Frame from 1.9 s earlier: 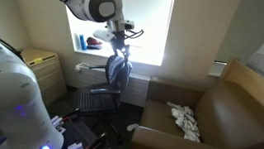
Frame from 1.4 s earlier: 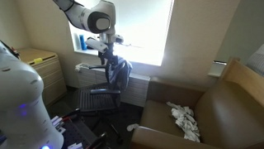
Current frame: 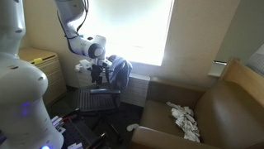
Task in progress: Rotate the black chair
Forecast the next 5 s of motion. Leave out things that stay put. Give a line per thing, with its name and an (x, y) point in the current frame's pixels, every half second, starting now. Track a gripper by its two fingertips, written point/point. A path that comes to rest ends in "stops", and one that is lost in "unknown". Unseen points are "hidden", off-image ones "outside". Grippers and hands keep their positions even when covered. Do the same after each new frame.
blue-grey cloth: (121, 72) (121, 72) (121, 72) (121, 72) (118, 72) (115, 71) (112, 72) (111, 72) (111, 70) (113, 68) (113, 68)
gripper: (98, 88)/(94, 83) (99, 96)/(96, 90) (102, 95)/(98, 89) (101, 96)/(98, 91) (103, 95)/(101, 91) (116, 94)/(112, 91) (124, 98)/(118, 96) (125, 95)/(120, 93) (124, 89)/(120, 88) (123, 86)/(119, 86) (126, 77)/(121, 77)

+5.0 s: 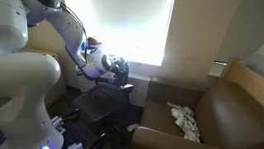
gripper: (126, 77)/(121, 77) (127, 70)/(123, 70) (116, 76)/(108, 75) (110, 83)/(101, 80) (117, 81)/(110, 80) (115, 82)/(107, 80) (115, 81)/(106, 79) (116, 81)/(108, 80) (113, 87)/(105, 85) (113, 90)/(106, 87) (121, 93)/(114, 91)

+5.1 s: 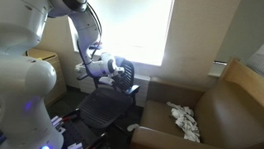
gripper: (123, 93)/(116, 90) (133, 79)/(126, 80) (126, 77)/(119, 78) (114, 73)/(105, 72) (109, 76)/(100, 74) (91, 75)/(81, 73) (86, 74)/(76, 72) (81, 75)/(72, 71) (84, 77)/(75, 74) (83, 81)/(74, 78) (80, 78)/(72, 75)

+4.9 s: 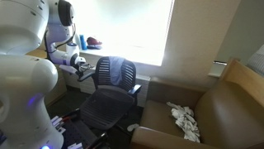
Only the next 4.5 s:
blue-grey cloth: (116, 70) (116, 70) (116, 70) (116, 70) (116, 70) (116, 70) (116, 70) (113, 70) (110, 69) (107, 69)
gripper: (80, 78)/(72, 75) (81, 77)/(72, 76) (86, 76)/(78, 75) (85, 80)/(77, 78) (85, 80)/(77, 78) (84, 81)/(78, 79) (83, 81)/(78, 80) (83, 80)/(77, 79) (85, 82)/(77, 82) (88, 81)/(77, 80)

